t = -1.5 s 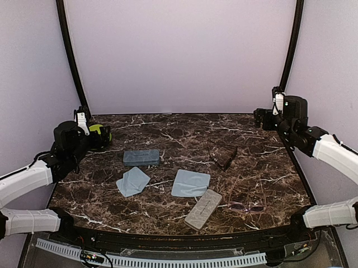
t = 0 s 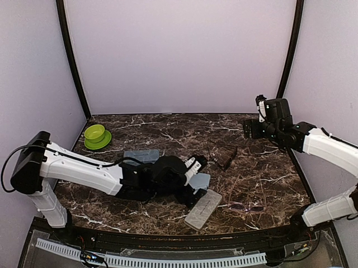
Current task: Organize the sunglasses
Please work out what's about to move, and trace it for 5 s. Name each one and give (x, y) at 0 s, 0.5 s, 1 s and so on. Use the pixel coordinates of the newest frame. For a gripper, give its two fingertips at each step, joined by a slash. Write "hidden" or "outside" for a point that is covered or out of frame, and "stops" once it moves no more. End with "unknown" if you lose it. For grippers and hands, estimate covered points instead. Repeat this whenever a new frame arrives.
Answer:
gray glasses case with teal lining: (203, 209) (200, 208) (196, 208) (192, 208) (190, 208) (190, 207) (188, 202) (185, 191) (185, 178) (185, 165) (185, 156)
robot's left gripper: (188, 173)/(205, 192) (205, 197)/(219, 217) (202, 200)/(218, 219) (192, 197)/(208, 216) (185, 194)/(202, 214) (181, 199)/(197, 216) (181, 202)/(194, 216) (172, 175)/(185, 186) (169, 165)/(177, 171) (174, 162)/(180, 165) (178, 160)/(183, 163)
robot's right gripper: (243, 125)/(265, 123) (243, 127)/(265, 125) (243, 126)/(265, 124) (242, 126)/(263, 124) (241, 127)/(263, 125) (241, 127)/(263, 125) (240, 128)/(261, 126) (222, 141)/(239, 136) (199, 151)/(207, 145) (195, 146)/(200, 139) (192, 152)/(192, 150)

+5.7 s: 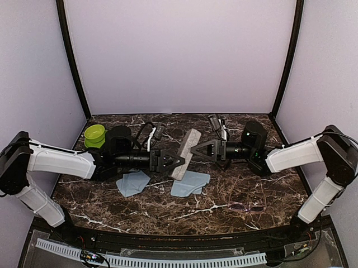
gray glasses case with teal lining: (186, 154) (187, 154) (188, 155) (189, 155) (189, 157) (189, 159) (188, 161) (187, 163) (187, 164) (185, 167) (181, 170)
robot's left gripper: (180, 160)/(184, 162) (181, 159)/(185, 160) (182, 161)/(186, 162) (182, 161)/(186, 162) (182, 161)/(185, 162) (181, 163)/(183, 165) (179, 164)/(179, 164) (178, 164)/(179, 164) (178, 165)/(179, 163) (178, 168)/(175, 163) (170, 175)/(168, 166)
robot's right gripper: (192, 151)/(190, 150) (191, 150)/(190, 150) (191, 149)/(189, 149) (191, 150)/(189, 150) (192, 151)/(189, 151) (194, 155)/(191, 154) (196, 160)/(192, 157) (196, 161)/(193, 158) (197, 163)/(193, 160) (199, 170)/(195, 164) (201, 162)/(200, 162)

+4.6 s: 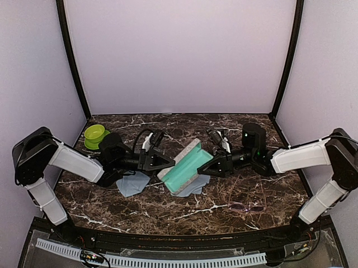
gray glasses case with teal lining: (185, 167) (181, 171) (176, 174) (163, 184) (153, 194) (150, 196) (147, 197) stops
robot's left gripper: (177, 168)/(174, 163) (169, 177)/(168, 167) (168, 173)/(169, 165) (152, 181)/(157, 176) (145, 194)/(149, 188) (142, 191)/(145, 186) (138, 195)/(142, 189) (138, 196)/(142, 190) stops
robot's right gripper: (199, 171)/(195, 165) (200, 160)/(200, 160) (196, 150)/(201, 145) (197, 160)/(207, 154) (198, 165)/(209, 160) (196, 170)/(206, 164) (195, 173)/(205, 167) (195, 174)/(205, 168) (194, 175)/(205, 169) (194, 177)/(204, 171) (191, 178)/(202, 171)

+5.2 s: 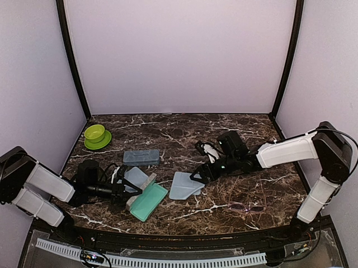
light blue cleaning cloth: (187, 185) (187, 185) (187, 185) (187, 185) (187, 185) (187, 185) (189, 184) (193, 184) (195, 184) stops
robot's left gripper: (139, 199)/(142, 192) (135, 196)/(141, 189) (131, 198)/(140, 192) (123, 174)/(135, 172) (121, 165)/(134, 164) (132, 161)/(147, 163) (156, 162)/(170, 168) (178, 166)/(188, 171) (180, 176)/(191, 182) (175, 183)/(184, 189) (176, 187)/(184, 191)
robot's right gripper: (191, 178)/(201, 171) (191, 178)/(202, 171) (191, 178)/(203, 171) (197, 175)/(207, 171) (201, 178)/(207, 174) (204, 177)/(206, 176) (207, 174)/(207, 174) (212, 177)/(212, 176) (214, 177)/(214, 177) (216, 180)/(218, 180) (212, 172)/(218, 170)

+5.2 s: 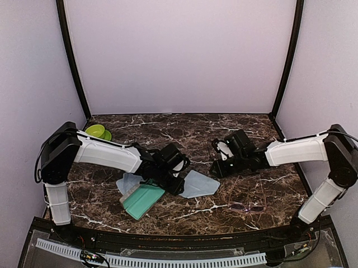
robot's right gripper: (210, 172)/(217, 170) (207, 171)/(213, 168) (206, 170)/(212, 168) (197, 171)/(204, 168) (191, 172)/(198, 168) (188, 173)/(193, 170) (189, 173)/(193, 170) (190, 173)/(193, 171) (192, 175)/(193, 174) (196, 170)/(196, 169) (195, 170)/(199, 168)

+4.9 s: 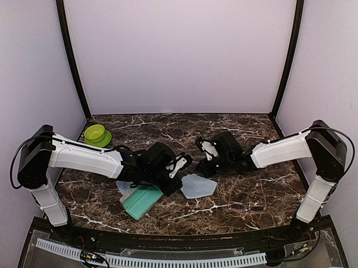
light blue cleaning cloth: (197, 186) (193, 190) (193, 191) (192, 192) (192, 192) (192, 192) (192, 191) (193, 184) (194, 179) (194, 190) (194, 198)
robot's left gripper: (181, 186)/(181, 187) (176, 199)/(176, 199) (175, 201)/(175, 201) (175, 200)/(175, 201) (173, 201)/(173, 201) (173, 200)/(174, 201) (173, 198)/(174, 199) (182, 183)/(182, 183) (184, 177)/(184, 177) (185, 192)/(185, 192) (177, 195)/(178, 195)
robot's right gripper: (196, 169)/(199, 168) (188, 173)/(196, 169) (183, 178)/(190, 173) (180, 180)/(187, 175) (181, 180)/(186, 176) (182, 179)/(184, 178) (186, 179)/(186, 179) (192, 161)/(192, 161) (200, 163)/(200, 163) (199, 177)/(200, 177) (207, 180)/(208, 180)

